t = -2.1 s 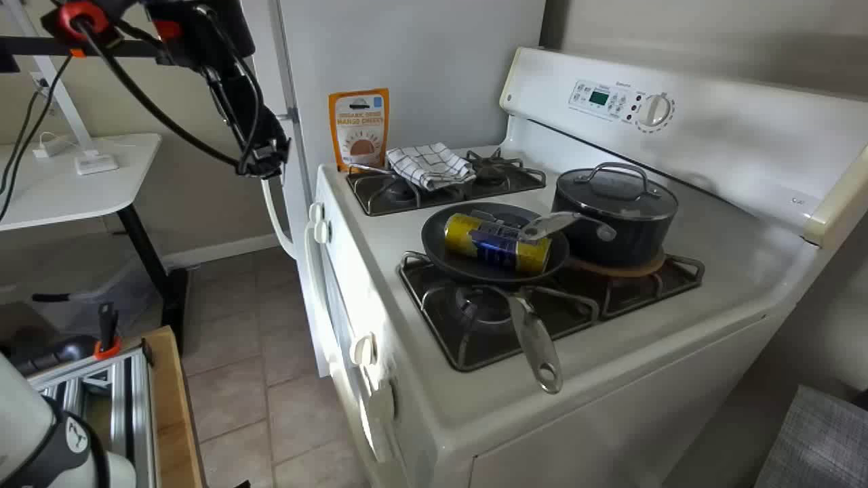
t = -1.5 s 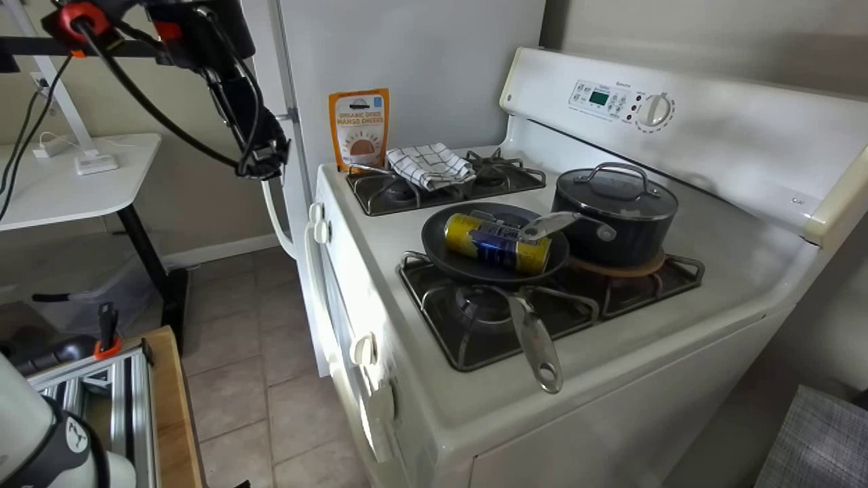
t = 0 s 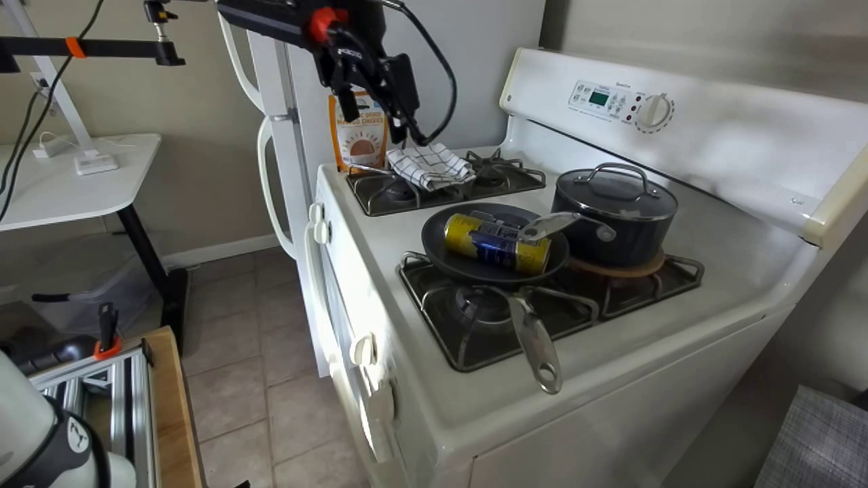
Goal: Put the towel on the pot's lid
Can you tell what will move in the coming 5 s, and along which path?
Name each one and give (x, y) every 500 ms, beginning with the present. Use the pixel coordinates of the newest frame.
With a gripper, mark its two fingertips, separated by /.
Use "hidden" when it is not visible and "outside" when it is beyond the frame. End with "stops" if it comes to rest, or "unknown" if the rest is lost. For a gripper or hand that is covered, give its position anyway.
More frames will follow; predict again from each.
gripper: (396, 140)/(353, 120) (432, 136)/(388, 115) (439, 134)/(400, 108) (441, 163)/(415, 129) (448, 180)/(428, 145) (455, 181)/(434, 149) (477, 173)/(451, 145) (461, 180)/(440, 150) (450, 183)/(429, 152) (450, 185)/(429, 155) (447, 190)/(426, 160)

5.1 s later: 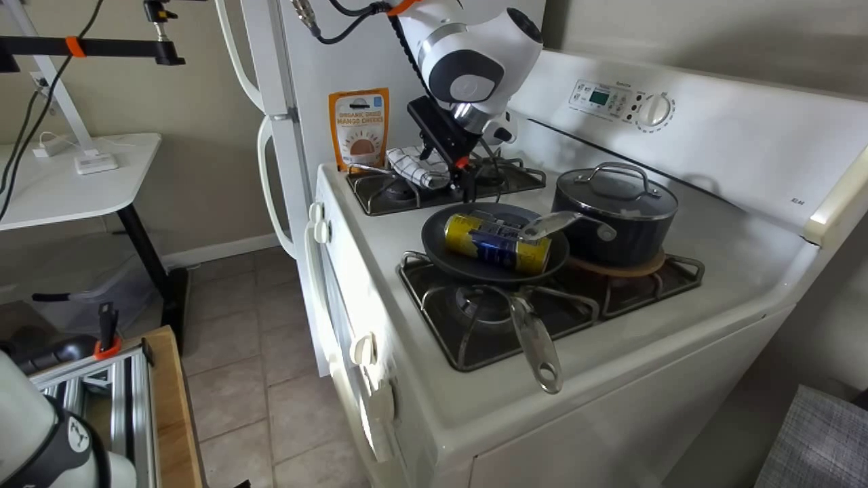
white checkered towel: (423, 168) (422, 158) (421, 149) (421, 138) (467, 106) (524, 74) (556, 84) (588, 94) (622, 101) (642, 114) (621, 142)
gripper: (445, 190)/(424, 160) (436, 190)/(424, 172) (429, 176)/(427, 173) (420, 121)/(419, 119) (445, 73)/(443, 72) (511, 40)/(509, 39) (540, 50)/(538, 48) (584, 75)/(582, 74) (622, 79)/(620, 78) (626, 84)/(624, 83) (597, 133)/(595, 132)

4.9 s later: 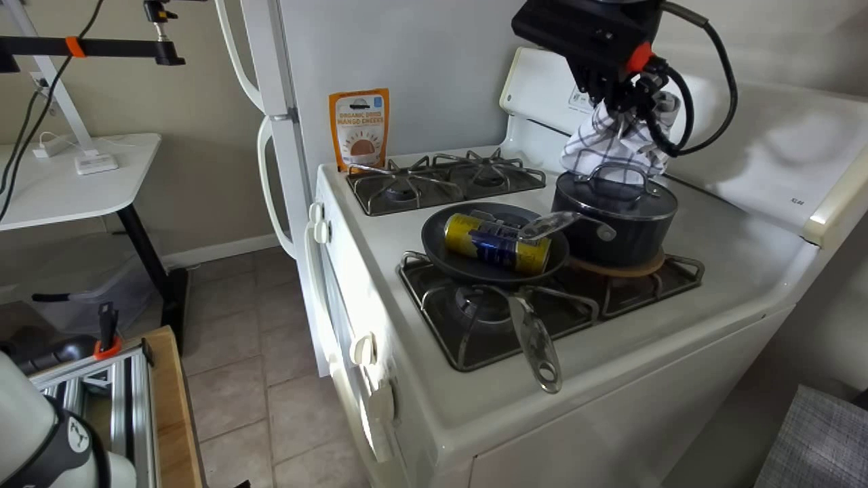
white checkered towel: (621, 140) (620, 146) (625, 146) (625, 155) (623, 165) stops
gripper: (602, 124)/(600, 123) (600, 134)/(598, 132) (609, 133)/(607, 132) (610, 157)/(608, 155) (613, 174)/(598, 158) (602, 154)/(570, 120) (636, 98)/(610, 61) (648, 100)/(629, 61) (632, 124)/(621, 90) (633, 159)/(627, 130) (620, 165)/(615, 139)

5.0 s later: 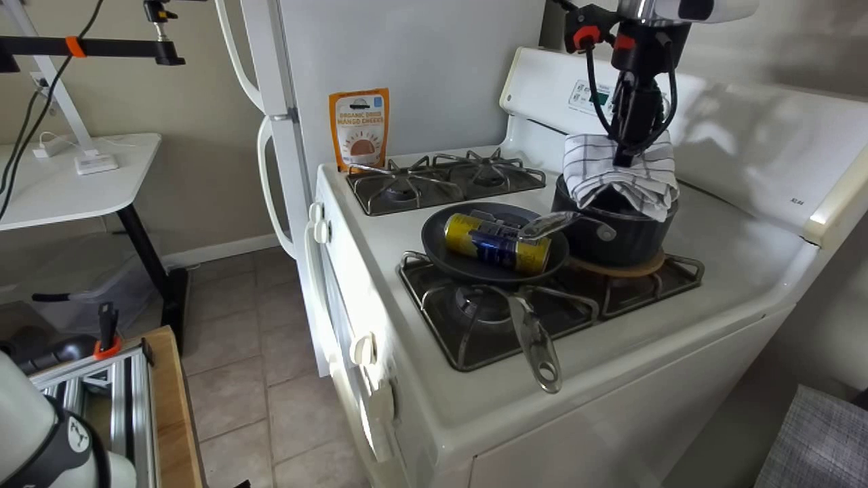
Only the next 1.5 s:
gripper: (620, 165)/(615, 139) (618, 183)/(612, 158) (627, 162)/(619, 137) (611, 76)/(591, 55)

